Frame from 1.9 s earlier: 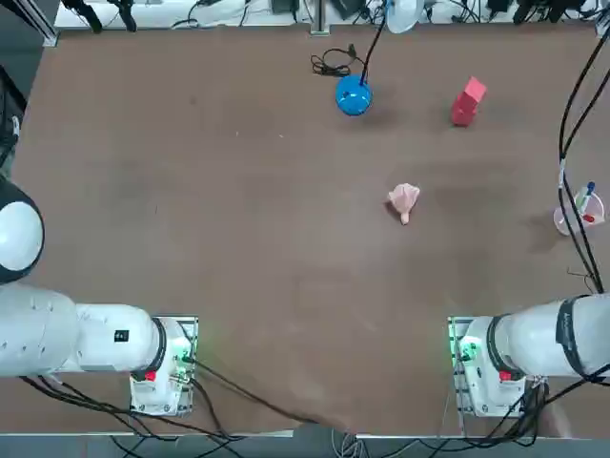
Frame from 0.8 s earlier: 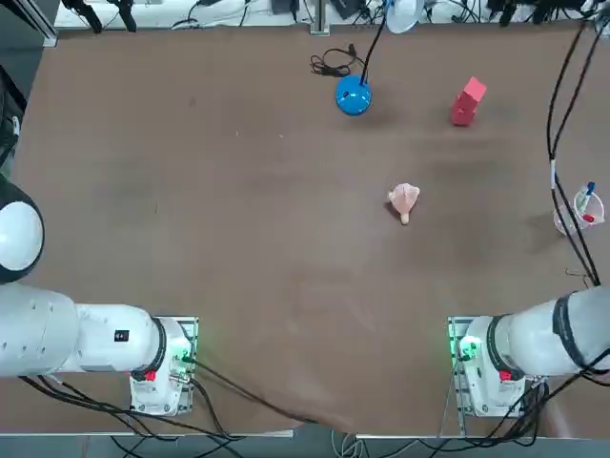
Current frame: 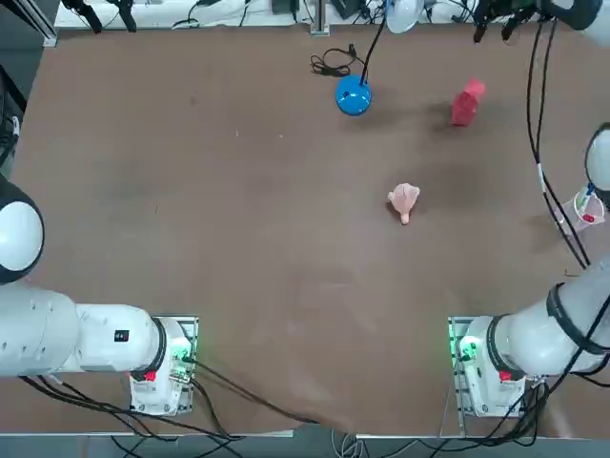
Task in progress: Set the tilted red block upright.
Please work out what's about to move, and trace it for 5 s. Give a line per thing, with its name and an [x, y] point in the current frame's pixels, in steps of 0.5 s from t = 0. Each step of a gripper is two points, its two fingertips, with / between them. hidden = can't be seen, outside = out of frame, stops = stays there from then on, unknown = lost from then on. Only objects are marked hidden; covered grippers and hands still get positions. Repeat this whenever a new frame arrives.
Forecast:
right gripper: [477, 41]/[505, 39] [476, 50]/[502, 48] [470, 67]/[492, 57] [467, 81]/[485, 65] [467, 88]/[482, 70] [466, 90]/[481, 72] [466, 93]/[480, 73] [466, 95]/[480, 75] [465, 97]/[480, 77] [464, 101]/[478, 81] [463, 106]/[478, 85]

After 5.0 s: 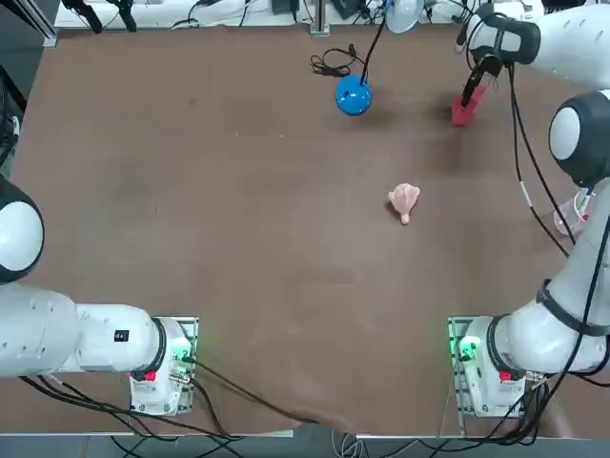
right gripper: [463, 106]/[478, 85] [463, 100]/[478, 81] [464, 91]/[484, 75] [467, 85]/[488, 74] [469, 84]/[491, 77] [469, 84]/[492, 80] [467, 86]/[489, 82] [464, 88]/[487, 83] [462, 90]/[485, 85] stops

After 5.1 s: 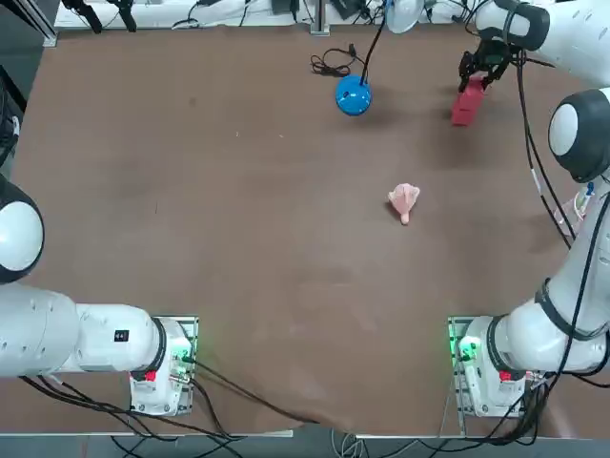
right gripper: [461, 92]/[483, 88] [461, 92]/[483, 88] [460, 94]/[482, 91] [460, 94]/[482, 91] [458, 94]/[483, 94] [459, 93]/[483, 93] [461, 88]/[485, 89] [468, 72]/[493, 73] [481, 44]/[507, 42] [490, 24]/[519, 21] [500, 18]/[531, 15]

